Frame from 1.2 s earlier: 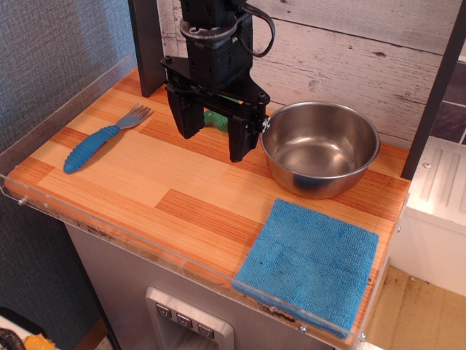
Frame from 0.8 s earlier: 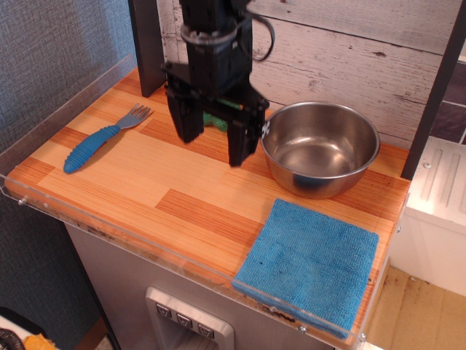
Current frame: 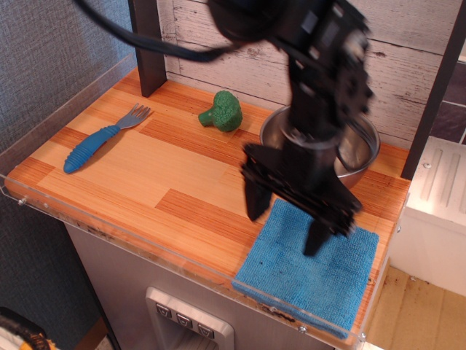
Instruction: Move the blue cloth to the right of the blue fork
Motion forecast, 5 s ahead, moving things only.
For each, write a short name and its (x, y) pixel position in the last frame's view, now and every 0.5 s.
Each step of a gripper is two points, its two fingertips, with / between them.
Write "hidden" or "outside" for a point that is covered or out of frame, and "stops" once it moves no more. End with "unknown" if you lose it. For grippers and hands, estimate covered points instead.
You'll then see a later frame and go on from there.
blue cloth: (309, 264) (309, 264) (309, 264) (309, 264) (290, 257) (250, 234) (201, 205) (159, 188) (139, 191) (136, 193) (136, 193)
black gripper: (254, 219)/(309, 255) (277, 250)/(330, 285) (279, 254)/(331, 288) (281, 259)/(333, 291) (263, 253)/(311, 284) (224, 229)/(266, 260) (178, 200)/(212, 228) (139, 184)/(170, 209) (119, 183)/(151, 207) (113, 156)/(150, 181) (108, 143)/(151, 167)

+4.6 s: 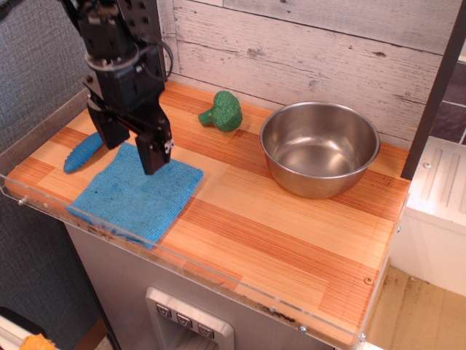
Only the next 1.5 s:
black gripper: (112, 148)/(150, 174) (110, 146)/(154, 170) (119, 159)/(167, 184) (122, 165)/(173, 188)

